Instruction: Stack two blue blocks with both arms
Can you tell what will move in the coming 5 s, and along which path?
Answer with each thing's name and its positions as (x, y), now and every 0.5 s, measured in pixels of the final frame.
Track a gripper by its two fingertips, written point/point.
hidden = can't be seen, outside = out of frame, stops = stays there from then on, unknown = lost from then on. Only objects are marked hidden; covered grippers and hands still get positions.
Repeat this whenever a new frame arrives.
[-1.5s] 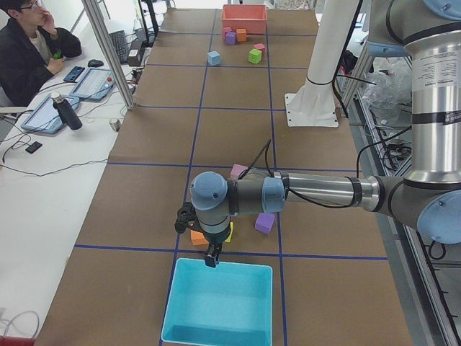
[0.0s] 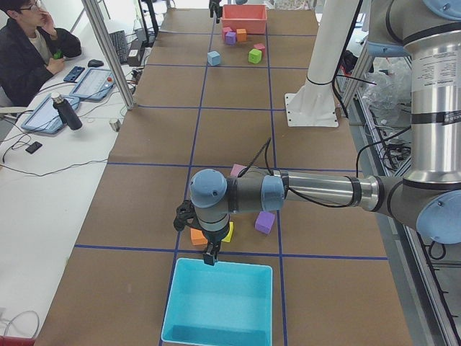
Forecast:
light blue block: (214, 58) (214, 58) (214, 58) (214, 58) (214, 58) (213, 59) (213, 63) (217, 75) (224, 92) (228, 101) (228, 102)
robot's right gripper: (218, 25)/(212, 19) (216, 43)/(211, 37) (218, 54)/(212, 48) (218, 59)/(212, 52) (219, 63)/(213, 56) (217, 65)/(213, 60) (214, 65)/(211, 60) (217, 83)/(219, 78) (226, 100)/(228, 93) (230, 108)/(231, 101) (229, 109)/(229, 102)

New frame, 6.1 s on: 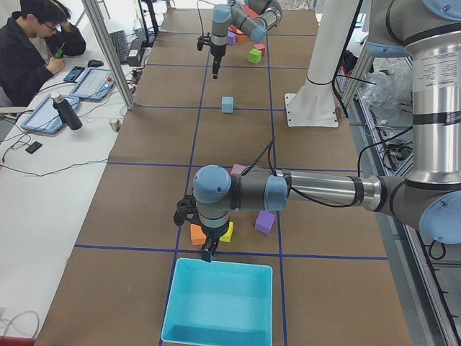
light blue block: hidden (212, 187) (212, 187) (212, 187) (212, 187) (212, 187) (212, 187) (212, 187) (211, 181) (209, 175) (207, 168)
robot's left gripper: (211, 257)/(221, 231) (186, 231)/(203, 210) (163, 207)/(183, 189) (167, 192)/(187, 176) (185, 182)/(203, 168) (197, 185)/(212, 171) (205, 190)/(218, 175) (206, 191)/(218, 176) (206, 195)/(217, 180) (208, 195)/(216, 184) (204, 177)/(211, 168)
robot's right gripper: (217, 80)/(219, 71) (202, 56)/(203, 46) (201, 30)/(199, 22) (213, 8)/(210, 0) (229, 1)/outside outside stops

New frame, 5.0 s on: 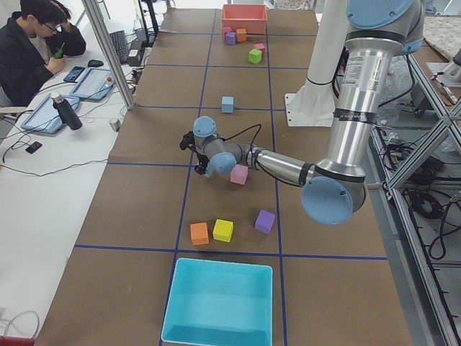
light blue block: (207, 168) (205, 130) (213, 112) (223, 97) (228, 90) (226, 93) stops
robot's left gripper: (204, 174)/(210, 165) (202, 135)/(206, 126) (217, 105)/(218, 97) (227, 94)/(228, 87) (228, 98)/(228, 91) (227, 99)/(227, 93) (225, 101)/(226, 95) (225, 103)/(226, 96) (225, 101)/(226, 90) (220, 93)/(223, 82) (207, 105)/(215, 93)

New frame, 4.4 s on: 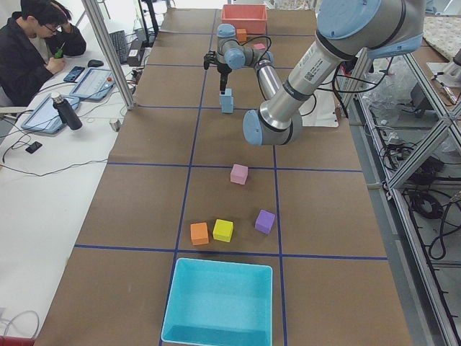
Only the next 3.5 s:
robot's left gripper: (223, 94)/(225, 83) (211, 99)/(217, 88) (194, 126)/(206, 112) (185, 177)/(200, 161) (196, 235)/(207, 211) (213, 256)/(221, 229) stops

